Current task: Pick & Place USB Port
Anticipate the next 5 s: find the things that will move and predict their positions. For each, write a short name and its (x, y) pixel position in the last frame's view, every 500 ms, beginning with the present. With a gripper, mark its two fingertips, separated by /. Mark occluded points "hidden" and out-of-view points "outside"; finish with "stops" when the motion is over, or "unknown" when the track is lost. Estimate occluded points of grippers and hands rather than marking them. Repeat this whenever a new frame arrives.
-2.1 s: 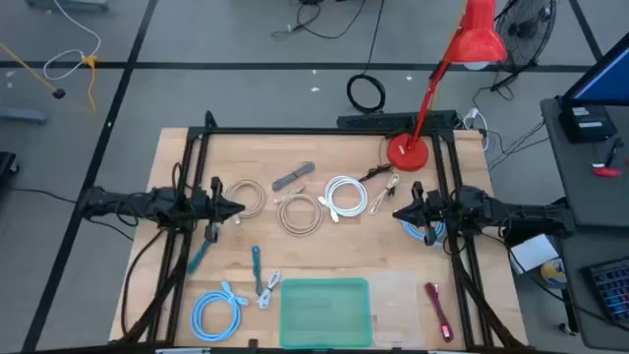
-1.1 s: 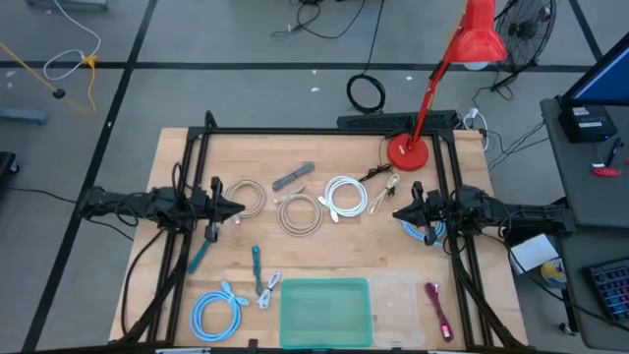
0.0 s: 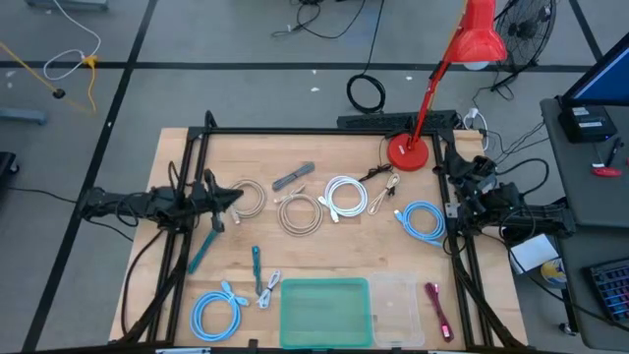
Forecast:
robot's left gripper: (243, 190)/(243, 191) (182, 135)/(182, 135) (207, 142)/(206, 142) (227, 148)/(228, 149) (247, 158)/(248, 159) (260, 167)/(261, 168) (271, 179)/(272, 180) (272, 173)/(272, 174) (280, 179)/(280, 180) (280, 187)/(283, 193) (281, 187)/(281, 188)
robot's right gripper: (438, 150)/(438, 150) (439, 146)/(439, 146) (421, 155)/(420, 154) (396, 167)/(399, 161) (382, 186)/(387, 179) (369, 200)/(373, 193) (378, 205)/(383, 196) (368, 207)/(369, 197) (363, 205)/(366, 195) stops

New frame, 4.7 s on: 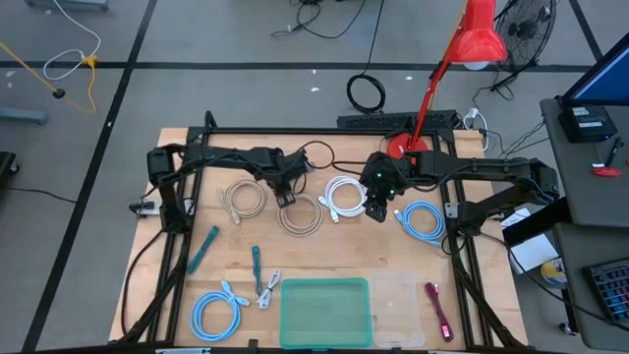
gray bundled cable: (293, 176) (293, 176) (293, 176) (293, 176) (293, 175) (294, 160) (300, 149) (309, 152) (314, 158) (315, 160) (332, 175)
robot's left gripper: (280, 181)/(282, 188) (279, 189)/(280, 189) (285, 176)/(286, 177) (275, 175)/(284, 187) (281, 181)/(285, 189) (281, 173)/(281, 173) (291, 155)/(291, 155) (310, 172)/(311, 172) (310, 173)/(310, 174) (310, 173)/(310, 174) (286, 153)/(289, 159)
robot's right gripper: (362, 205)/(366, 196) (359, 203)/(362, 194) (350, 199)/(353, 190) (348, 198)/(352, 190) (347, 197)/(351, 190) (340, 195)/(344, 188) (318, 162)/(322, 157) (310, 153)/(313, 148) (309, 156)/(310, 152) (310, 155)/(310, 154) (320, 166)/(320, 166)

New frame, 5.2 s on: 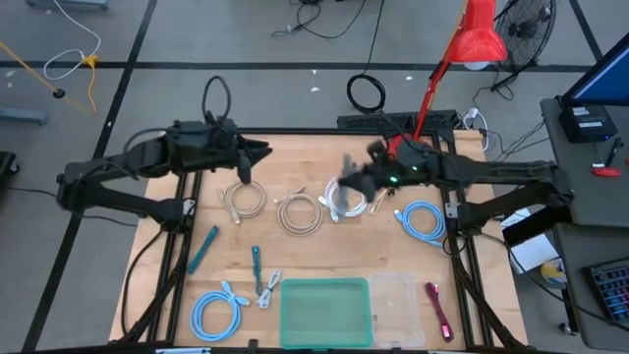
gray bundled cable: (343, 185) (388, 261) (400, 285) (404, 295) (407, 306) (409, 307) (407, 307) (403, 307) (400, 307) stops
robot's left gripper: (268, 144)/(272, 149) (273, 163)/(276, 168) (289, 211)/(293, 217) (285, 230)/(288, 236) stops
robot's right gripper: (341, 185)/(342, 184) (387, 262)/(388, 262) (394, 306)/(395, 306) (402, 302)/(403, 302) (402, 303)/(404, 303) (404, 302)/(406, 301) (403, 303)/(404, 302) (400, 302)/(402, 301) (400, 300)/(402, 299) (394, 305)/(402, 301) (367, 291)/(372, 287)

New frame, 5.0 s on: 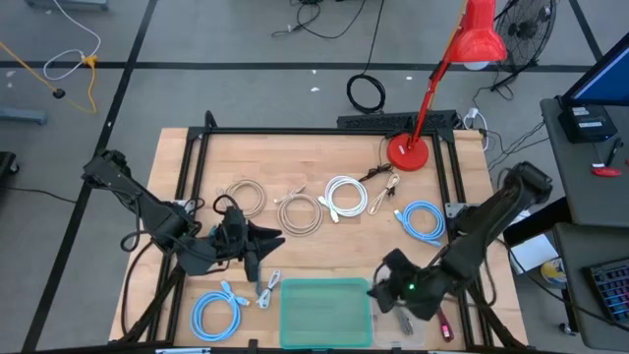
white coiled cable: (344, 198) (344, 198) (344, 198) (344, 198) (344, 198) (344, 198) (344, 198) (343, 200) (345, 199) (349, 203) (354, 205)
robot's left gripper: (283, 233)/(286, 239) (283, 226)/(286, 233) (274, 203)/(277, 209) (271, 208)/(274, 215) (271, 210)/(273, 217) (269, 216)/(272, 224) (268, 219)/(270, 226) (267, 221)/(270, 228) (267, 222)/(269, 229) (267, 221)/(269, 228) (267, 216)/(270, 224)
robot's right gripper: (367, 291)/(372, 287) (352, 245)/(356, 240) (343, 213)/(349, 209) (335, 217)/(340, 213) (331, 205)/(337, 201) (326, 209)/(332, 205) (329, 212)/(334, 207) (339, 219)/(343, 214) (349, 222)/(353, 219) (348, 224)/(348, 224) (348, 216)/(348, 216)

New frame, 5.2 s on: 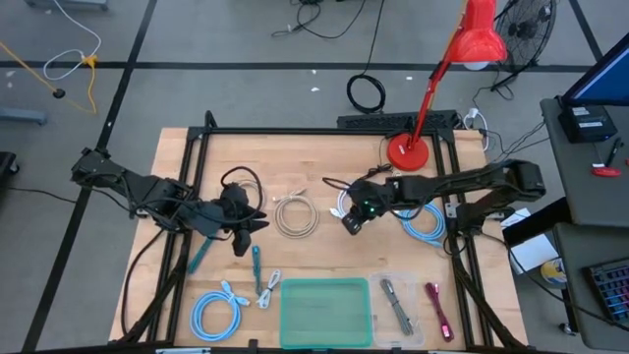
white coiled cable: (357, 206) (357, 206) (357, 205) (356, 204) (357, 203) (358, 202) (359, 201) (341, 210) (338, 247) (339, 291) (345, 307)
robot's left gripper: (267, 215)/(270, 223) (267, 215)/(270, 222) (265, 219)/(268, 226) (264, 218)/(267, 226) (263, 220)/(266, 228) (263, 220)/(266, 228) (263, 220)/(266, 228) (263, 218)/(266, 225) (262, 217)/(266, 225) (264, 241)/(267, 248) (265, 260)/(267, 267)
robot's right gripper: (347, 218)/(347, 217) (331, 226)/(336, 221) (326, 219)/(332, 212) (343, 226)/(348, 215) (342, 223)/(347, 212) (349, 220)/(356, 210) (351, 224)/(352, 221) (333, 231)/(335, 228) (335, 298)/(336, 295) (337, 328)/(338, 325) (347, 334)/(347, 331)

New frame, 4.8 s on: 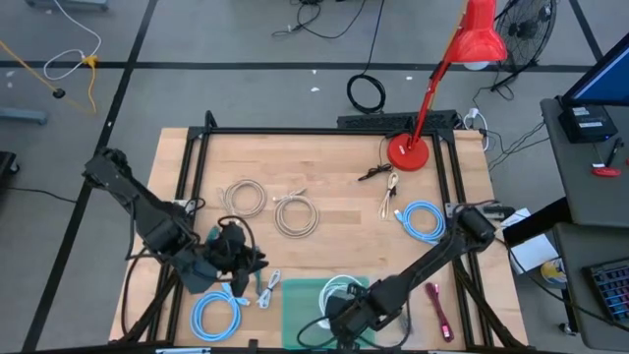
white coiled cable: (341, 302) (348, 311) stops
robot's left gripper: (266, 257)/(269, 264) (265, 258)/(268, 266) (265, 257)/(268, 264) (266, 256)/(269, 263) (262, 236)/(265, 243) (253, 227)/(257, 233) (253, 225)/(257, 232) (253, 224)/(257, 232) (252, 222)/(256, 228) (209, 220)/(216, 225) (205, 231)/(211, 236)
robot's right gripper: (342, 330)/(343, 327) (353, 337)/(354, 332) (336, 334)/(338, 322) (296, 294)/(297, 285) (316, 220)/(321, 213) (362, 193)/(369, 190) (383, 221)/(390, 219) (335, 218)/(342, 218) (296, 198)/(298, 198) (296, 215)/(297, 215) (296, 219)/(297, 218)

